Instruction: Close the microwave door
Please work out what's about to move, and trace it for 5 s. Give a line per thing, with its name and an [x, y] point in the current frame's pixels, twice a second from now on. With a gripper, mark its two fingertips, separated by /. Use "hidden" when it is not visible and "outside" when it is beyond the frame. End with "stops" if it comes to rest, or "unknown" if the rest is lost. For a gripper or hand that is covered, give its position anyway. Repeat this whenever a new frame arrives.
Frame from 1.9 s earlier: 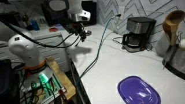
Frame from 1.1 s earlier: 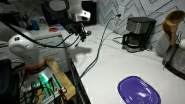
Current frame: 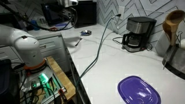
gripper: [72, 25]/[63, 22] [62, 20]/[52, 18] [59, 18]/[49, 17] [54, 13]/[45, 13] [49, 6]/[41, 8] [48, 5]/[40, 7] [45, 6]/[37, 7] [41, 10]/[38, 11] [40, 11]/[39, 12] stops

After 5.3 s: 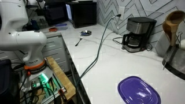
gripper: [40, 12]/[40, 12] [41, 11]/[41, 11] [43, 11]/[43, 11] [44, 10]/[44, 10] [44, 11]/[44, 11] [46, 12]/[46, 12] [47, 12]/[47, 12] [43, 10]/[43, 10] [44, 10]/[44, 10] [45, 10]/[45, 10] [46, 12]/[46, 12]

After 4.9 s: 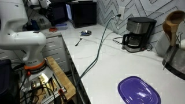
black microwave door: [58, 14] [59, 14] [61, 14] [62, 14] [63, 14] stops
gripper: [46, 11]/[46, 11] [49, 12]/[49, 12] [52, 14]/[52, 14] [54, 12]/[54, 12] [58, 13]/[58, 13] [59, 13]/[59, 13] [54, 18]/[54, 18] [53, 20]/[53, 20] [53, 16]/[53, 16] [53, 14]/[53, 14] [55, 10]/[55, 10]

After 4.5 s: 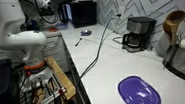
black microwave door: [64, 14] [65, 14] [65, 14] [66, 14] [68, 14] [69, 14] stops
gripper: [53, 13]/[53, 13] [56, 9]/[56, 9] [58, 9]/[58, 9] [61, 9]/[61, 9] [64, 8]/[64, 8] [65, 9]/[65, 9] [65, 9]/[65, 9] [67, 9]/[67, 9] [66, 10]/[66, 10] [62, 7]/[62, 7] [61, 8]/[58, 8]

